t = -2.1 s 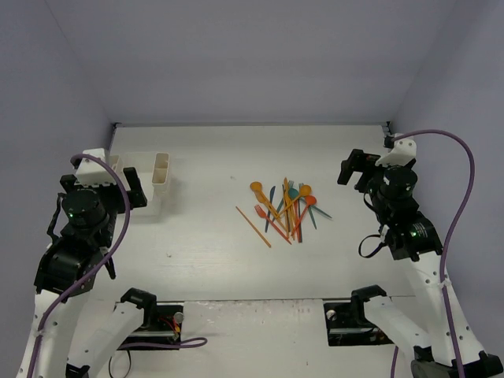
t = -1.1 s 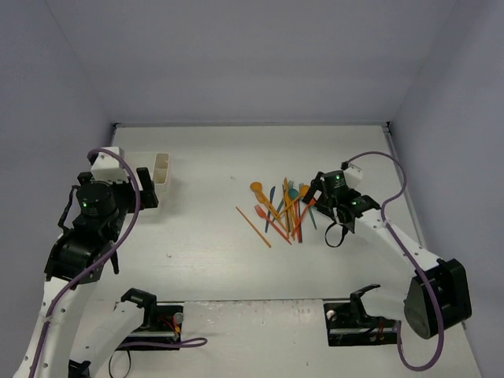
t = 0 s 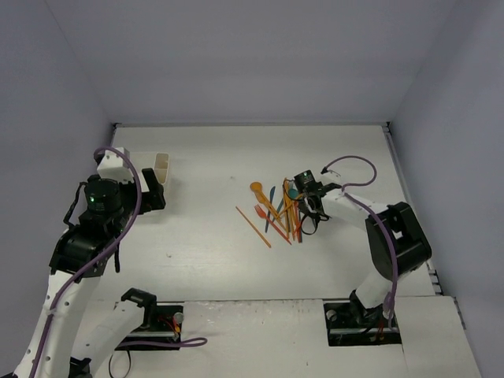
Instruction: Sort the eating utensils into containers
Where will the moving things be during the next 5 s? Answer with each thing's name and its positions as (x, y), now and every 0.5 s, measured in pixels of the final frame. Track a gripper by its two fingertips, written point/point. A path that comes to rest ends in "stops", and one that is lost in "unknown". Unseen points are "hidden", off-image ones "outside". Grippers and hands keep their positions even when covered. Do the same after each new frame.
red-orange spoon: (303, 215) (291, 201) (271, 190) (260, 184) (260, 184) (243, 179) (192, 165) (126, 150) (102, 145) (105, 151) (106, 151)
robot's left gripper: (127, 190)/(162, 185) (169, 158)/(198, 156) (234, 149)/(254, 146) (247, 156)/(260, 151) (249, 163)/(256, 160) (249, 160)/(252, 159) (159, 127)/(162, 124) (84, 108)/(87, 104) (85, 121)/(87, 118) (98, 142)/(100, 139) (89, 147)/(105, 129)
robot's right gripper: (307, 211)/(309, 212) (282, 174)/(285, 173) (259, 181)/(261, 179) (257, 183)/(259, 181) (258, 183)/(260, 181) (252, 188)/(265, 176) (265, 184)/(287, 170) (281, 183)/(308, 173) (282, 184)/(309, 175) (283, 186)/(309, 179) (290, 187)/(315, 187)

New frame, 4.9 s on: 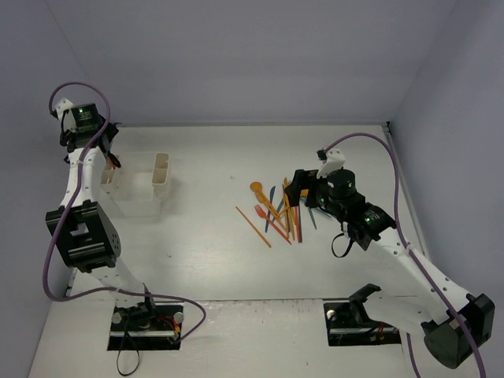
yellow-orange spoon: (294, 202) (294, 202) (294, 202) (294, 202) (291, 197) (272, 181) (237, 185) (237, 185) (223, 178) (182, 162) (128, 132)
robot's left gripper: (92, 147)/(106, 132) (108, 145)/(134, 131) (139, 201)/(168, 197) (146, 206)/(174, 203) (148, 208)/(177, 206) (167, 179)/(193, 176) (202, 167)/(227, 166) (221, 172)/(232, 172) (228, 168)/(233, 168) (198, 157)/(202, 156) (120, 122)/(124, 121)
robot's right gripper: (286, 188)/(312, 185) (290, 195)/(307, 200) (288, 197)/(297, 201) (290, 203)/(297, 206) (292, 203)/(295, 204) (261, 183)/(264, 183) (236, 192)/(238, 190) (235, 189)/(238, 187) (234, 190)/(238, 187) (237, 193)/(253, 184) (274, 183)/(294, 177)

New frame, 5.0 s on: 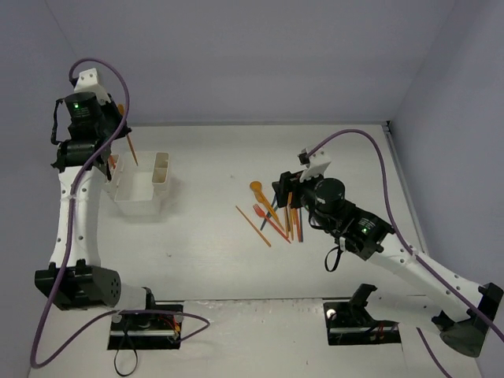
yellow-orange spoon: (128, 132) (112, 134) (113, 140) (113, 145) (115, 149) (115, 150) hidden (115, 150) stops
teal spoon: hidden (308, 205) (308, 205) (308, 205) (308, 205) (308, 205) (308, 205) (308, 205) (309, 203) (308, 203) (304, 176)
robot's left gripper: (120, 122)/(124, 121) (102, 121)/(106, 120) (91, 123)/(95, 122) (101, 142)/(107, 140) (89, 148)/(109, 140) (105, 160)/(129, 149) (146, 179)/(171, 174) (156, 187)/(180, 184) (157, 187)/(182, 184) (159, 187)/(183, 185) (170, 181)/(192, 177)
robot's right gripper: (274, 183)/(294, 177) (280, 185)/(301, 177) (279, 187)/(299, 179) (278, 187)/(299, 180) (302, 178)/(323, 175) (316, 193)/(333, 194) (312, 204)/(322, 205) (316, 216)/(326, 216) (316, 217)/(324, 217) (308, 218)/(310, 218) (306, 196)/(309, 196)

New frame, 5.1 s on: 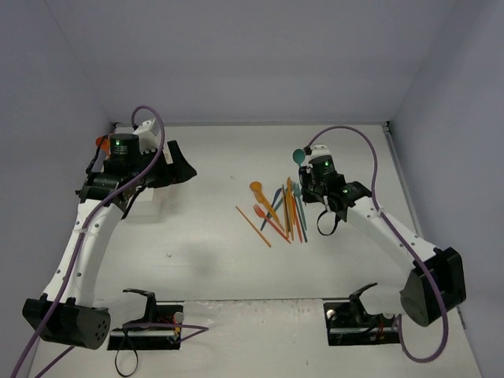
teal spoon: (304, 172) (275, 165) (260, 164) (257, 162) (226, 150) (141, 135) (104, 140) (107, 143) (108, 146) (110, 149) hidden
robot's left gripper: (173, 176)/(195, 172) (216, 158)/(236, 156) (244, 164)/(260, 164) (255, 160)/(258, 160) (228, 150)/(231, 150) (125, 131)/(129, 130) (100, 134)/(104, 133) (100, 136)/(103, 135) (101, 142)/(107, 141) (87, 145)/(106, 138) (117, 158)/(143, 150)
robot's right gripper: (302, 192)/(304, 192) (265, 188)/(268, 187) (259, 184)/(262, 183) (257, 182)/(259, 181) (251, 184)/(268, 177) (275, 181)/(295, 175) (282, 186)/(302, 179) (281, 187)/(301, 181) (281, 188)/(300, 181) (280, 189)/(298, 182) (273, 194)/(286, 190)

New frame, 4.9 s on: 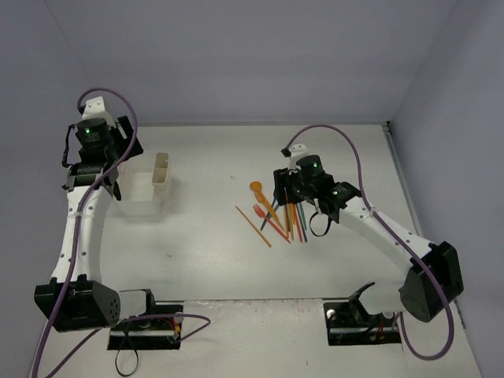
yellow-orange spoon: (265, 199) (265, 199) (265, 199) (266, 199) (266, 189) (243, 174) (233, 181) (224, 187) (224, 186) (191, 172) (137, 145)
robot's left gripper: (109, 151)/(134, 142) (144, 189)/(168, 182) (151, 193)/(175, 188) (155, 194)/(179, 190) (157, 195)/(180, 190) (177, 175)/(198, 170) (194, 170)/(210, 164) (205, 166)/(212, 162) (211, 163)/(214, 161) (209, 158)/(211, 157) (146, 127)/(148, 125)
robot's right gripper: (275, 194)/(290, 189) (264, 196)/(272, 194) (264, 201)/(270, 198) (266, 199)/(270, 198) (269, 198)/(271, 197) (245, 178)/(247, 176) (224, 188)/(226, 186) (223, 188)/(225, 186) (224, 188)/(226, 185) (220, 192)/(234, 176) (249, 188)/(272, 171)

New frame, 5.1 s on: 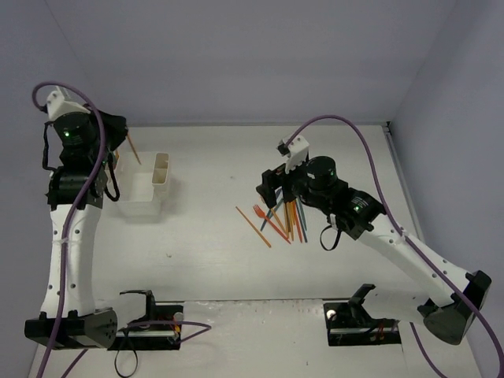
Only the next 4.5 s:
yellow-orange spoon: (130, 141) (100, 144) (105, 149) (108, 151) hidden hidden (109, 152) stops
red-orange fork: (270, 223) (270, 223) (270, 223) (270, 223) (270, 223) (270, 223) (270, 223) (269, 224) (257, 209) (239, 198)
robot's left gripper: (120, 120)/(122, 118) (84, 124)/(85, 121) (86, 123)/(88, 120) (93, 138)/(96, 132) (84, 149)/(100, 128) (128, 173)/(154, 160) (146, 198)/(173, 190) (155, 197)/(181, 192) (177, 186)/(202, 183) (213, 184)/(232, 185)
robot's right gripper: (257, 187)/(281, 171) (278, 189)/(308, 175) (279, 189)/(309, 177) (280, 189)/(310, 177) (282, 189)/(312, 178) (279, 207)/(295, 202) (271, 227)/(279, 223) (270, 226)/(273, 224) (257, 212)/(259, 210) (237, 200)/(239, 197)

